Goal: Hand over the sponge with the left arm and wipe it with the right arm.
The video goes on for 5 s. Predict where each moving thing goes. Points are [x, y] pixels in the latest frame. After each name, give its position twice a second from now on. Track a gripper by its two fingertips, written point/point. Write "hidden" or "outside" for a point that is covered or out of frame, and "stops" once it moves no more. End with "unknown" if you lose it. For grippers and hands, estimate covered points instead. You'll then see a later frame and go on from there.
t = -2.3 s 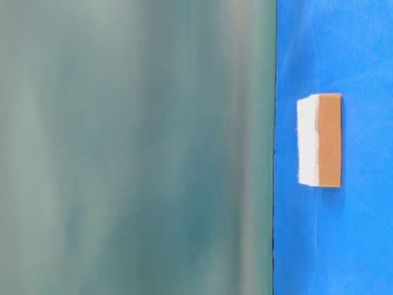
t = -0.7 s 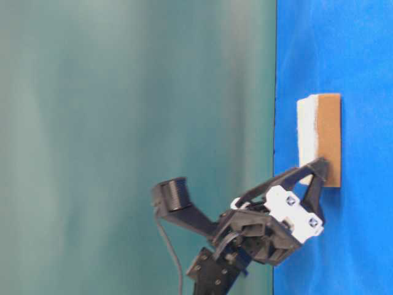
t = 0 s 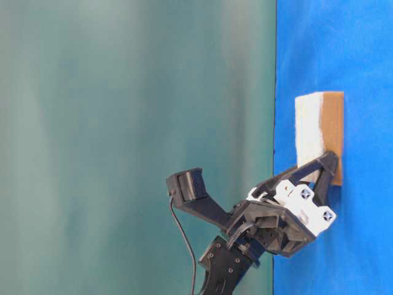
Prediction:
orange and white sponge: [320, 138] [273, 140] [254, 142] [254, 145] [259, 149] [259, 149] [267, 153] [265, 154] [262, 152] [258, 149] [275, 144]
left gripper: [335, 154]/[325, 155] [283, 160]/[275, 159] [263, 167]/[256, 165] [264, 173]/[257, 169] [268, 176]/[260, 173] [267, 176]/[260, 173] [269, 178]/[261, 175] [265, 176]/[257, 175] [260, 170]/[247, 174] [241, 177]/[222, 180] [208, 230]/[195, 218]
right gripper: outside outside outside outside [197, 89]/[191, 102] [214, 127]/[205, 133] [268, 130]/[258, 136] [272, 132]/[264, 136] [268, 130]/[262, 133] [264, 125]/[258, 128] [279, 119]/[272, 122]

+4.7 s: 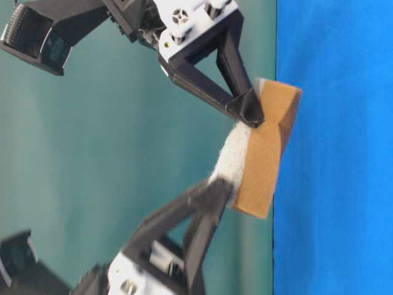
orange and white sponge: [256, 147] [287, 142] [378, 136] [390, 141] [387, 140] [384, 139] [386, 139] [369, 131] [332, 124] [368, 129] [390, 137]
left gripper: [230, 182]/[210, 183] [194, 260]/[186, 241] [187, 278]/[180, 254] [187, 278]/[180, 254] [187, 278]/[180, 254] [187, 278]/[180, 254] [187, 278]/[180, 254] [188, 279]/[181, 255] [190, 281]/[183, 255] stops
right gripper: [262, 123]/[255, 126] [289, 116]/[283, 119] [380, 113]/[375, 116] [392, 119]/[391, 122] [392, 115]/[392, 118] [392, 111]/[392, 114] [392, 106]/[392, 110] [371, 109]/[366, 112] [333, 108]/[328, 111] [378, 101]/[377, 104] [392, 101]/[392, 104]

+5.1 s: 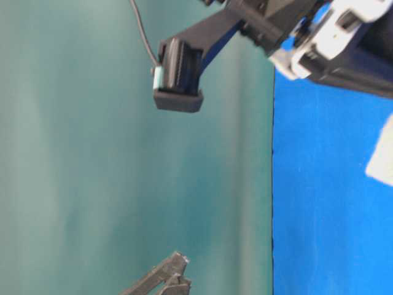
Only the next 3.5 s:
orange and white sponge: [392, 138] [360, 128] [355, 128] [358, 129] stops
left gripper: [191, 281]/[184, 255] [191, 281]/[184, 255] [191, 281]/[184, 255] [191, 281]/[184, 255] [191, 281]/[184, 255] [191, 281]/[184, 255] [171, 288]/[165, 269] outside
right gripper: [392, 101]/[392, 104] [360, 107]/[355, 111] [355, 111]/[349, 114] [361, 113]/[346, 116] [338, 110]/[312, 113] [258, 102]/[238, 106] [211, 85]/[196, 93] outside

